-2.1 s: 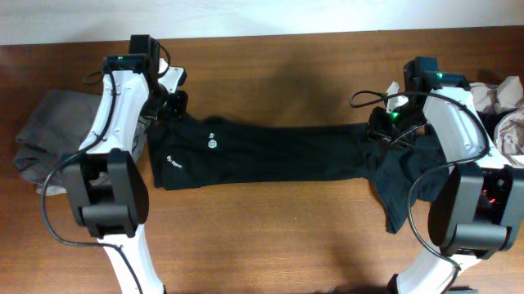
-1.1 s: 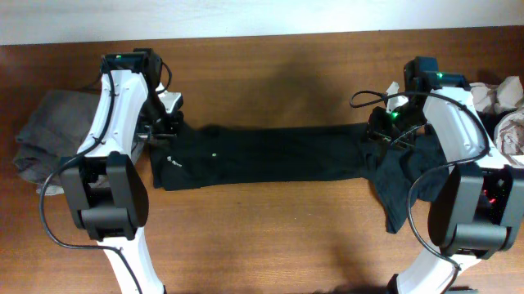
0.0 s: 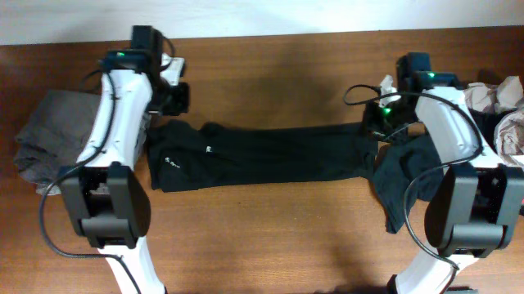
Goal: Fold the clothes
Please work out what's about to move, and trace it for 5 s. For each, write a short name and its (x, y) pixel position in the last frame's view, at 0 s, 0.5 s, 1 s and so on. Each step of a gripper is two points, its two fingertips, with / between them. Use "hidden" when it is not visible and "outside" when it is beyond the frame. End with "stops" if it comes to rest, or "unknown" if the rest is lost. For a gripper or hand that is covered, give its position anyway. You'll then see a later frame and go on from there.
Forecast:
crumpled dark blue-grey garment: (426, 175) (426, 175) (426, 175) (426, 175) (426, 175) (426, 175) (439, 182) (454, 192) stops
robot's left gripper: (183, 108)/(183, 108) (195, 155)/(195, 155) (192, 156)/(192, 156) (192, 155)/(192, 155) (191, 136)/(191, 136) (187, 110)/(187, 110) (186, 108)/(186, 108) (183, 98)/(184, 98) (158, 74)/(174, 76) (158, 80)/(174, 82) (158, 81)/(174, 82)
robot's right gripper: (355, 132)/(363, 135) (336, 134)/(342, 136) (336, 145)/(341, 147) (338, 138)/(363, 145) (357, 129)/(383, 140) (376, 147)/(383, 151) (397, 172)/(397, 172) (442, 172)/(443, 173) (373, 135)/(395, 149) (361, 141)/(383, 153) (354, 148)/(370, 158)

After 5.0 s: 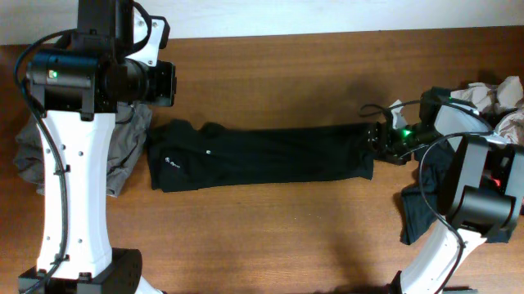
black shirt with white logo: (258, 157) (259, 157) (267, 156) (280, 153) (265, 155) (243, 158) (238, 158) stops
robot's left gripper: (158, 81)/(174, 82) (158, 81)/(174, 82) (158, 81)/(174, 82) (158, 80)/(174, 82) (149, 71)/(167, 72) (116, 80)/(140, 82) (117, 85)/(140, 87) (124, 87)/(147, 89) (149, 85)/(157, 86) (183, 105)/(183, 105) (226, 150)/(226, 150)
robot's right gripper: (354, 147)/(370, 157) (360, 159)/(362, 160) (381, 140)/(382, 141) (396, 124)/(397, 124) (308, 132)/(308, 132) (219, 143)/(220, 143) (204, 154)/(220, 144) (221, 143)/(241, 134) (245, 135)/(245, 135) (270, 150)/(270, 150) (267, 149)/(267, 149)

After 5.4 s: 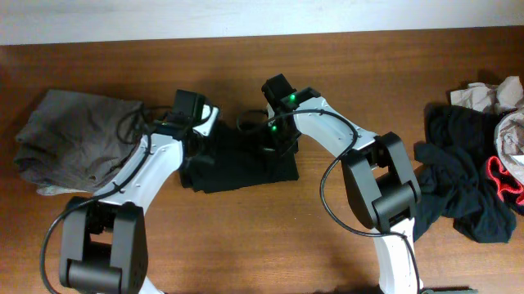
black shirt with white logo: (238, 158) (238, 158) (238, 158) (238, 158) (238, 158) (262, 160) (277, 159) (264, 160) (249, 163) (244, 165) (271, 163)
robot's left gripper: (199, 143)/(199, 143) (172, 141)/(172, 141) (204, 138)/(206, 138) (208, 154)/(210, 155) (208, 154)/(210, 154) (208, 154)/(212, 155) (214, 155)/(224, 157) (217, 155)/(226, 157) (217, 155)/(226, 157) (188, 135)/(198, 136) (166, 119)/(179, 119)
robot's right gripper: (262, 155)/(262, 155) (262, 157)/(266, 157) (281, 133)/(309, 136) (281, 153)/(307, 157) (266, 159)/(280, 161) (286, 165)/(287, 165) (316, 150)/(318, 150) (276, 153)/(278, 153) (251, 167)/(252, 167) (245, 170)/(246, 169) (306, 161)/(307, 161)

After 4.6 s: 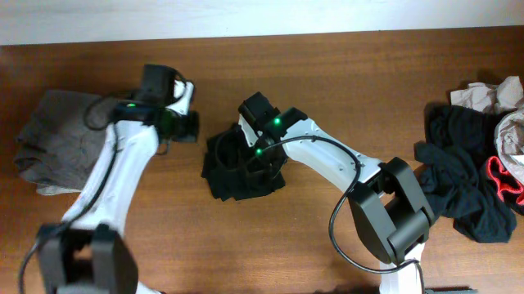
black shirt with white logo: (244, 165) (278, 163) (270, 161) (264, 165) (264, 165) (265, 162) (262, 165) (259, 167) stops
robot's left gripper: (177, 124)/(190, 125) (166, 119)/(179, 119) (166, 122)/(179, 123) (166, 123)/(179, 124) (166, 123)/(180, 124) (166, 122)/(180, 123) (167, 121)/(181, 122) (166, 121)/(182, 122) (199, 115)/(200, 115) (248, 146)/(248, 146) (241, 153)/(241, 153)
robot's right gripper: (249, 171)/(250, 171) (314, 153)/(315, 152) (284, 146)/(285, 146) (249, 174)/(263, 167) (245, 176)/(255, 171) (274, 138)/(274, 138) (258, 151)/(258, 151) (240, 165)/(242, 164) (261, 153)/(261, 153) (267, 174)/(267, 174) (271, 195)/(271, 195)

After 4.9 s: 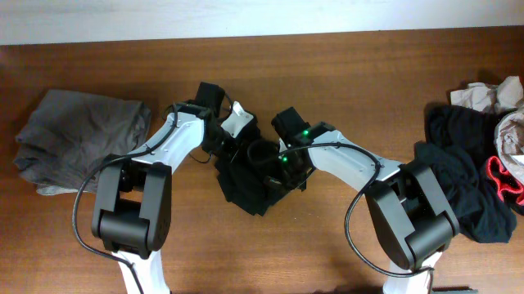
robot's left gripper: (242, 153)/(242, 153) (212, 127)/(212, 127) (199, 138)/(209, 138) (169, 138)/(196, 134) (212, 200)/(232, 177) (224, 208)/(243, 181) (240, 191)/(254, 168) (249, 188)/(261, 173) (250, 181)/(254, 177) (242, 177)/(243, 176) (233, 181)/(234, 179)
robot's right gripper: (267, 190)/(268, 190) (278, 192)/(278, 192) (283, 156)/(313, 153) (286, 153)/(317, 148) (276, 151)/(305, 150) (252, 156)/(279, 152) (253, 155)/(280, 156) (249, 156)/(276, 165) (252, 161)/(275, 168) (259, 152)/(282, 158) (265, 147)/(273, 149)

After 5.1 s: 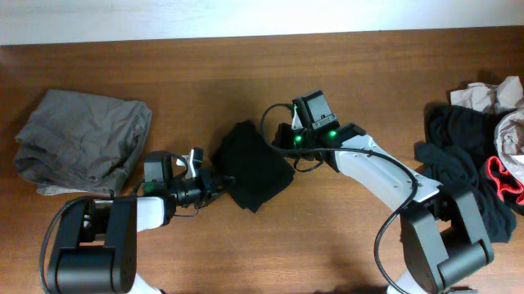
black shirt with white logo: (252, 167) (251, 169) (250, 171) (249, 172) (249, 169) (224, 148) (125, 111) (104, 129) (82, 146) (74, 153) (75, 154)
robot's left gripper: (233, 182)/(234, 180) (232, 182)/(234, 180) (226, 194)/(237, 176) (234, 190)/(246, 178) (242, 175)/(243, 174) (237, 150)/(239, 150) (100, 124)/(102, 123) (65, 143)/(66, 140) (73, 175)/(78, 150) (42, 167)/(51, 144) (98, 72)/(131, 84)
robot's right gripper: (273, 145)/(273, 145) (267, 150)/(267, 150) (264, 152)/(265, 152) (260, 156)/(260, 156) (260, 156)/(260, 156) (305, 130)/(305, 130) (318, 139)/(318, 139) (320, 144)/(320, 144) (321, 148)/(321, 148) (320, 145)/(320, 145) (317, 120)/(319, 119)

